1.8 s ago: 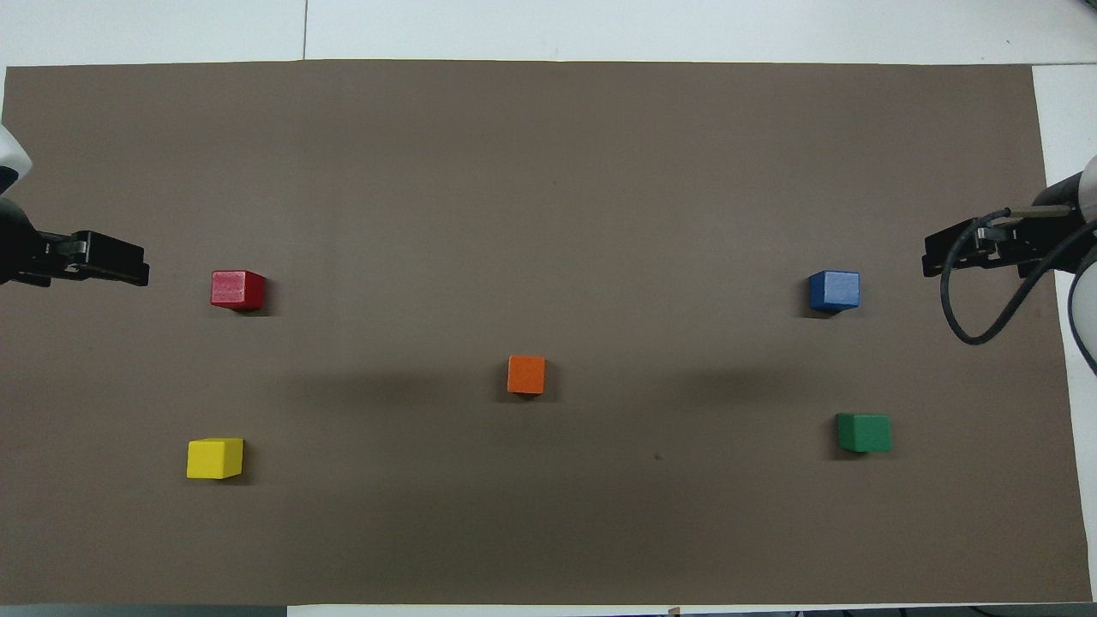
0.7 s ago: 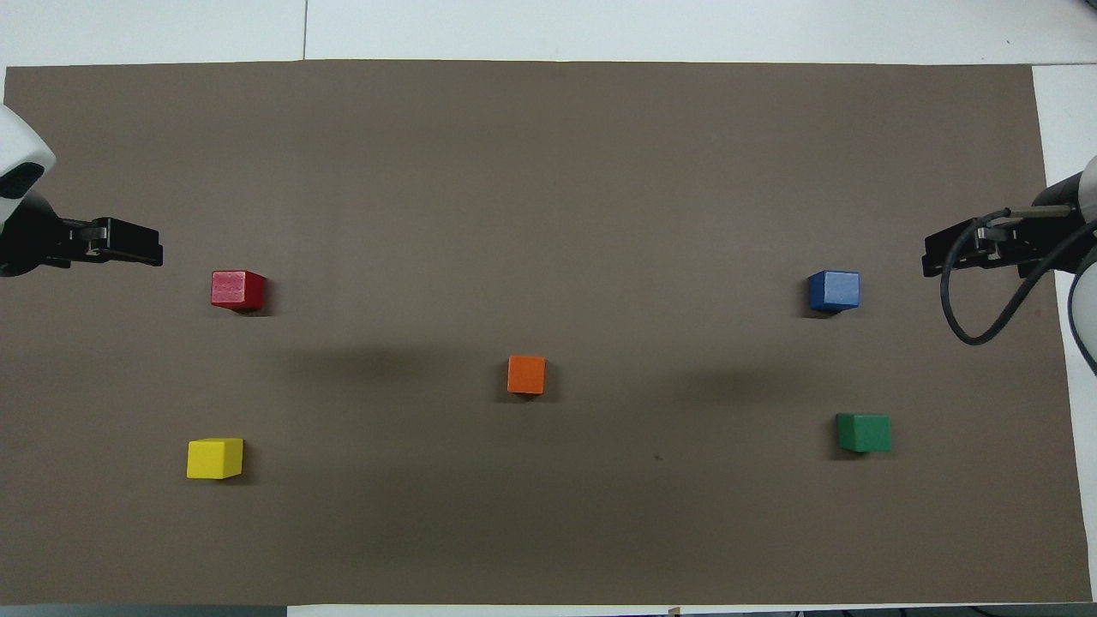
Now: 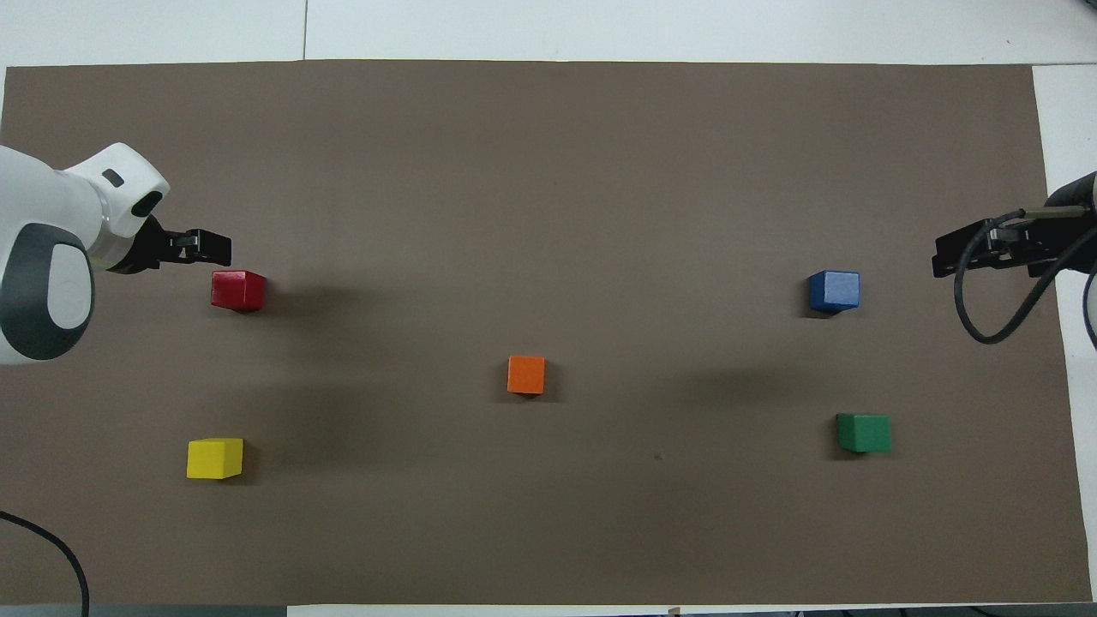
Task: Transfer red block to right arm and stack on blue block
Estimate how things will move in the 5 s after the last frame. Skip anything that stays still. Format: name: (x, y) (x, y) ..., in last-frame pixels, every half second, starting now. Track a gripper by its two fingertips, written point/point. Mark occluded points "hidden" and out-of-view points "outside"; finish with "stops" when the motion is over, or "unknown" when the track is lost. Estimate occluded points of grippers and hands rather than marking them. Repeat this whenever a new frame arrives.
red block: (238, 290) (238, 290) (238, 290) (240, 286) (275, 292) (339, 320) (401, 322) (459, 311) (515, 315) (524, 312) (524, 305)
robot's left gripper: (215, 252)/(147, 255) (239, 276)/(175, 279) (258, 282)/(197, 285) (247, 275)/(212, 282) (278, 261)/(250, 291) (361, 301)/(340, 348) (388, 307)/(378, 362) (469, 292)/(474, 344) (515, 289)/(522, 342) (521, 287)/(530, 339) (520, 279)/(532, 330)
robot's right gripper: (1032, 267)/(942, 266) (904, 280)/(843, 275) (762, 295)/(745, 277) (689, 307)/(711, 289) (612, 284)/(662, 262) (546, 294)/(600, 276) (520, 297)/(575, 279) (512, 301)/(567, 283) (510, 299)/(564, 280) (506, 293)/(555, 276) (501, 279)/(529, 269)

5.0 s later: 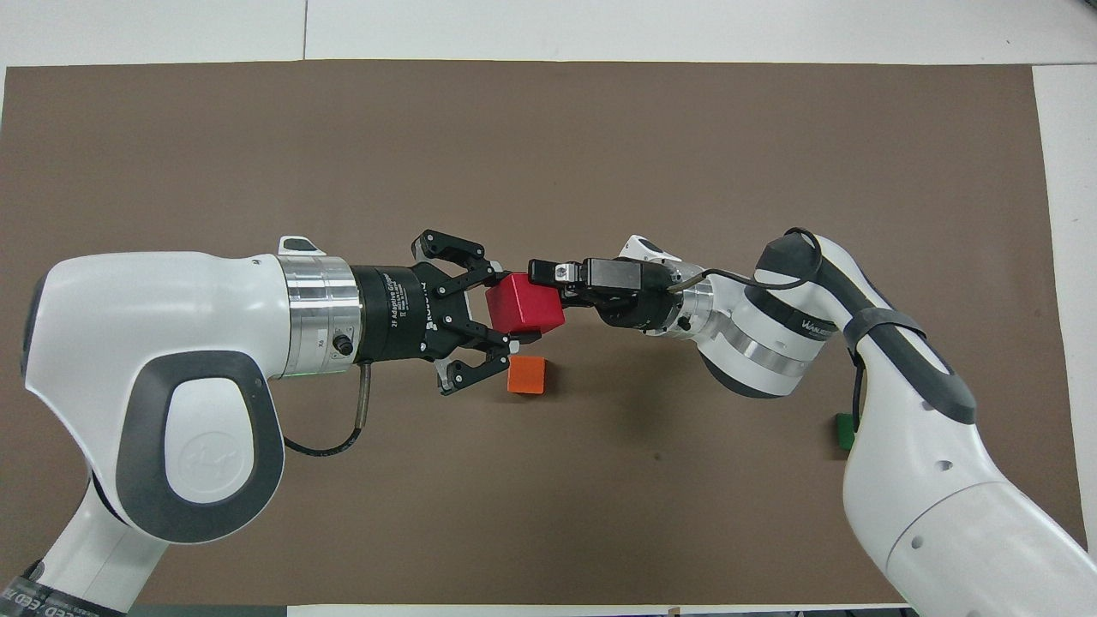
red block: (524, 305) (521, 293) (521, 281) (545, 264) (636, 274) (750, 304) (859, 296) (920, 281) (895, 269) (872, 275) (870, 281)
robot's left gripper: (520, 279)/(532, 330) (517, 272)/(530, 323) (456, 240)/(481, 332) (332, 230)/(351, 317) (260, 251)/(231, 324) (227, 286)/(156, 328) (188, 302)/(103, 326) (178, 275)/(90, 296) (177, 291)/(88, 307) stops
robot's right gripper: (501, 279)/(529, 269) (499, 271)/(526, 262) (500, 255)/(523, 245) (524, 241)/(539, 223) (627, 251)/(623, 230) (751, 279)/(729, 267) (900, 272)/(862, 268) (939, 248)/(893, 251) (909, 235)/(865, 240) (882, 243)/(843, 248) (891, 256)/(852, 259)

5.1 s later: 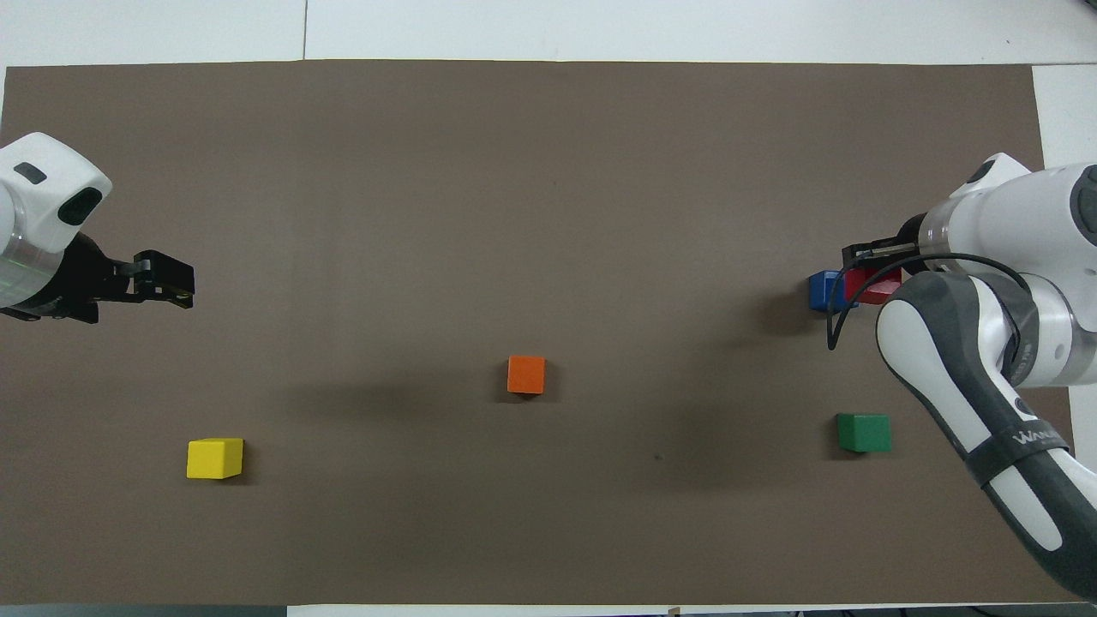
red block: (872, 283) (861, 281) (858, 283) (852, 287) stops
robot's left gripper: (176, 296)/(84, 310) (175, 294)/(84, 308) (176, 289)/(84, 303) (176, 285)/(84, 299) (156, 282)/(58, 296) (164, 268)/(69, 284) (169, 268)/(73, 284) (164, 268)/(68, 284) stops
robot's right gripper: (889, 256)/(851, 259) (877, 253)/(840, 256) (875, 255)/(838, 257) (870, 263)/(834, 265) (860, 263)/(823, 266) (863, 263)/(827, 266) (867, 263)/(831, 266) (867, 263)/(831, 266) (885, 262)/(821, 267) (915, 258)/(845, 262) (991, 301)/(905, 308)

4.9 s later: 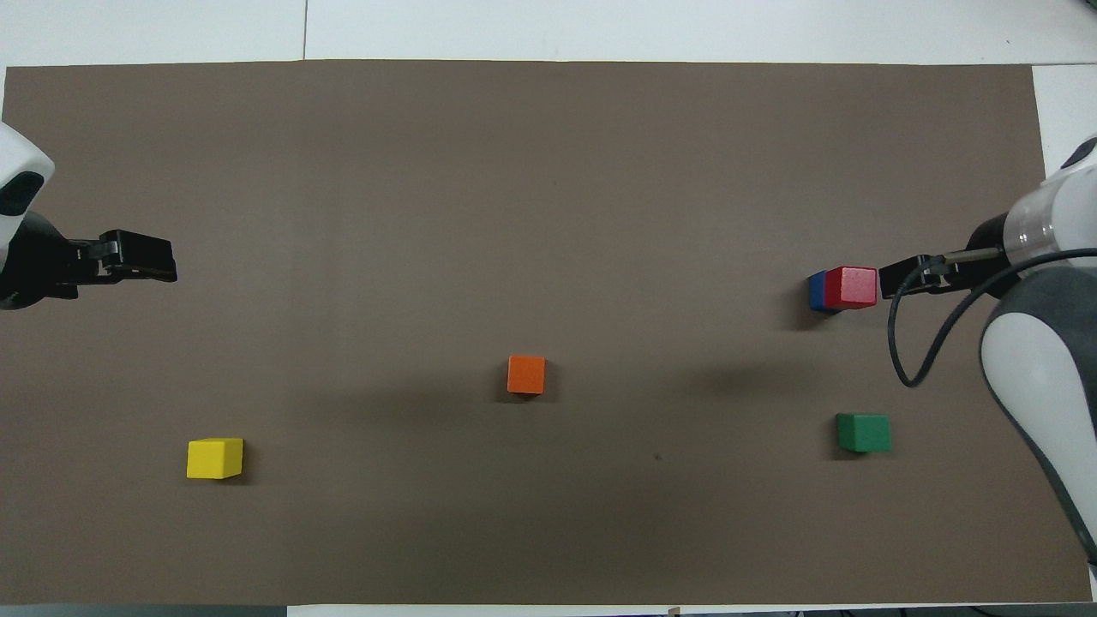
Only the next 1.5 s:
robot's right gripper: (971, 282)/(889, 289) (1022, 313)/(930, 320) stops

